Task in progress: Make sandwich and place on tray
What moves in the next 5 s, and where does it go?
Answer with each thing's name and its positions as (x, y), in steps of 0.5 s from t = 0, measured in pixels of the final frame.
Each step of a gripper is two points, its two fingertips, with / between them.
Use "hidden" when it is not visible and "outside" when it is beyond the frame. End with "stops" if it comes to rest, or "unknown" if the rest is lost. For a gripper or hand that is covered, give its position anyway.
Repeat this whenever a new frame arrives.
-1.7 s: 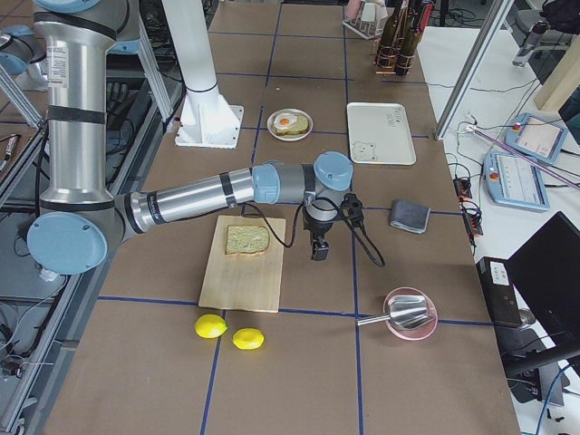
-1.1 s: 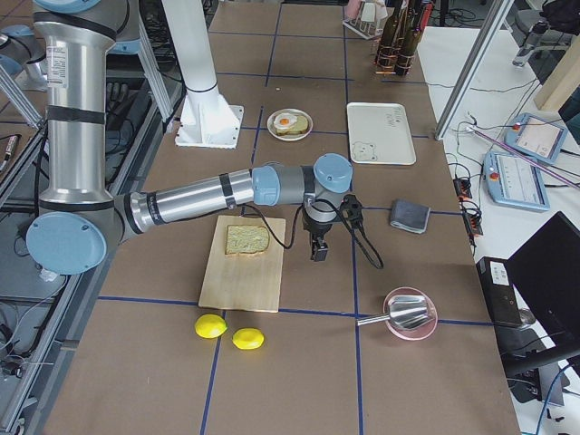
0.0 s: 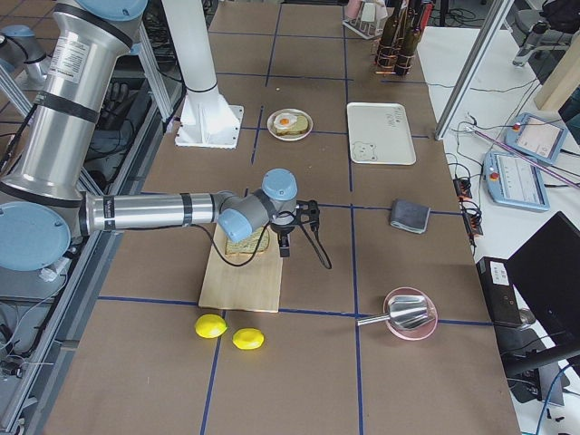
plain bread slice: (247, 240) (247, 240) (247, 240) (247, 240) (248, 239) (254, 221) (261, 203) (267, 185) (273, 163) (279, 140) (285, 118)
robot's right gripper: (283, 228)/(285, 253) (268, 234)/(267, 259) (259, 238)/(258, 261) (255, 243)/(254, 261) (254, 247)/(254, 255) (255, 241)/(255, 243) (255, 225)/(256, 226) (275, 183)/(275, 184) (306, 136)/(306, 137) (312, 114)/(312, 115) (298, 113)/(298, 114)

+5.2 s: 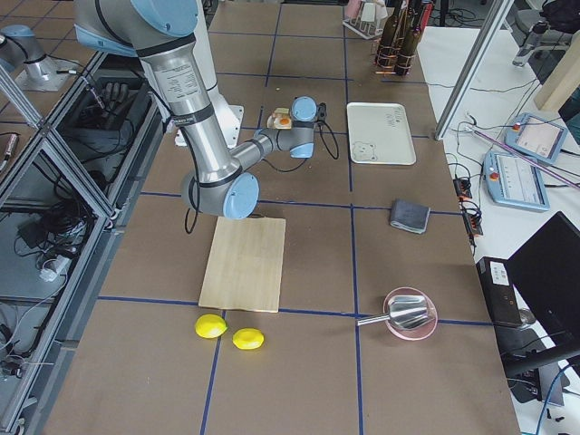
plain bread slice: (285, 117) (286, 118) (288, 119) (289, 119) (290, 119) (290, 119) (290, 119) (290, 119) (291, 120) (306, 121) (334, 122)
round white plate: (290, 125) (290, 125) (290, 125) (290, 125) (290, 125) (290, 125) (290, 125) (290, 125) (290, 126) (305, 126) (332, 127)
bread slice with fried egg: (291, 124) (291, 124) (291, 124) (291, 124) (291, 124) (291, 124) (291, 124) (291, 125) (291, 126) (306, 126) (333, 127)
robot's left gripper: outside outside (333, 3)/(328, 6) (317, 44)/(316, 47) (284, 92)/(285, 94) (277, 107)/(279, 110) (281, 107)/(283, 110) (284, 110)/(285, 112) (285, 113)/(286, 114) (286, 114)/(287, 114) (316, 104)/(316, 104)
robot's right gripper: (294, 116)/(294, 117) (292, 119)/(292, 120) (297, 117)/(296, 129) (325, 131)/(321, 153) (340, 155)/(337, 178) (342, 172)/(342, 196) (341, 175)/(341, 199) stops

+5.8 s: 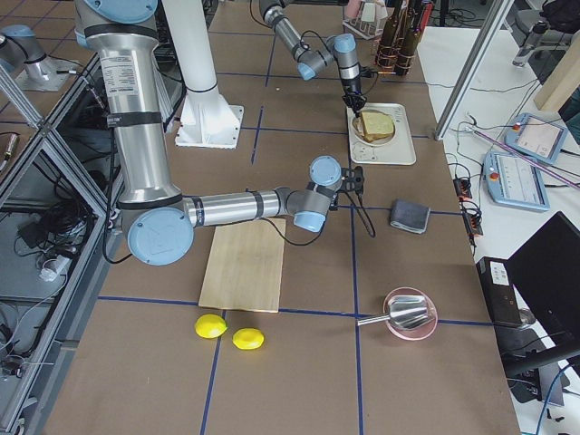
robot's left gripper: (356, 117)/(357, 117) (357, 117)/(360, 119) (342, 92)/(349, 95) (335, 46)/(333, 52) outside/(329, 2) outside outside outside outside stops
robot's right gripper: (334, 178)/(334, 203) (333, 178)/(334, 203) (337, 191)/(337, 215) (347, 218)/(352, 244) (332, 226)/(341, 255) (309, 230)/(316, 260) (305, 236)/(312, 267) (302, 244)/(309, 273) (299, 248)/(305, 277) stops

